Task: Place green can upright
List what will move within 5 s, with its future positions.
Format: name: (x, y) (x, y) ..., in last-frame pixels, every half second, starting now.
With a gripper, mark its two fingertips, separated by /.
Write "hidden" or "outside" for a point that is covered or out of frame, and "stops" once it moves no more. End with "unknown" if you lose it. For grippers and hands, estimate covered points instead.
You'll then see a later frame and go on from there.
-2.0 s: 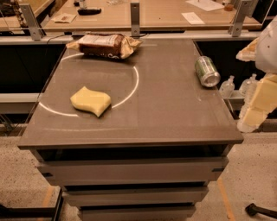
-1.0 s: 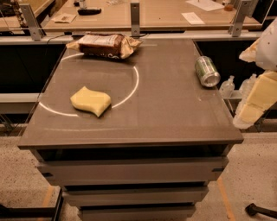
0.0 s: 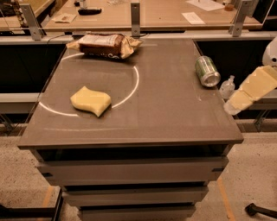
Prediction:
robot gripper: (228, 110)/(254, 76) (221, 107)/(243, 81) (210, 95)/(235, 77) (209, 93)/(234, 76) (205, 88)/(230, 72) (200, 82)/(225, 68) (195, 76)/(219, 64) (191, 75)/(215, 64) (187, 74)/(211, 63) (185, 74)/(207, 63) (188, 75)/(205, 64)

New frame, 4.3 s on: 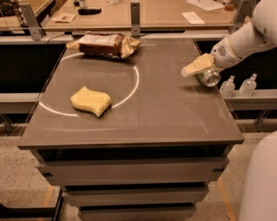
green can: (207, 72) (206, 71) (205, 71) (204, 71) (204, 71) (204, 71) (204, 71) (204, 59) (212, 32) (204, 20) (186, 31)
robot gripper: (184, 73)/(208, 63) (187, 75)/(206, 64) (190, 77)/(204, 65) (192, 78)/(203, 66) (192, 78)/(203, 66) (192, 78)/(203, 66) (192, 78)/(203, 66) (193, 66)/(203, 54) (200, 42)/(207, 30) (193, 30)/(198, 18) (180, 41)/(182, 28)

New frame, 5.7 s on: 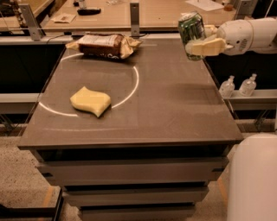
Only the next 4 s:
green can: (192, 36) (198, 53) (193, 68) (189, 75) (189, 75) (190, 76) (190, 76) (187, 74) (185, 74)
robot gripper: (188, 48)/(187, 33) (193, 63)/(192, 49) (189, 78)/(187, 64) (185, 85)/(183, 71) (185, 85)/(183, 71) (185, 85)/(183, 72) (185, 85)/(183, 72) (182, 83)/(179, 72) (182, 81)/(175, 73)

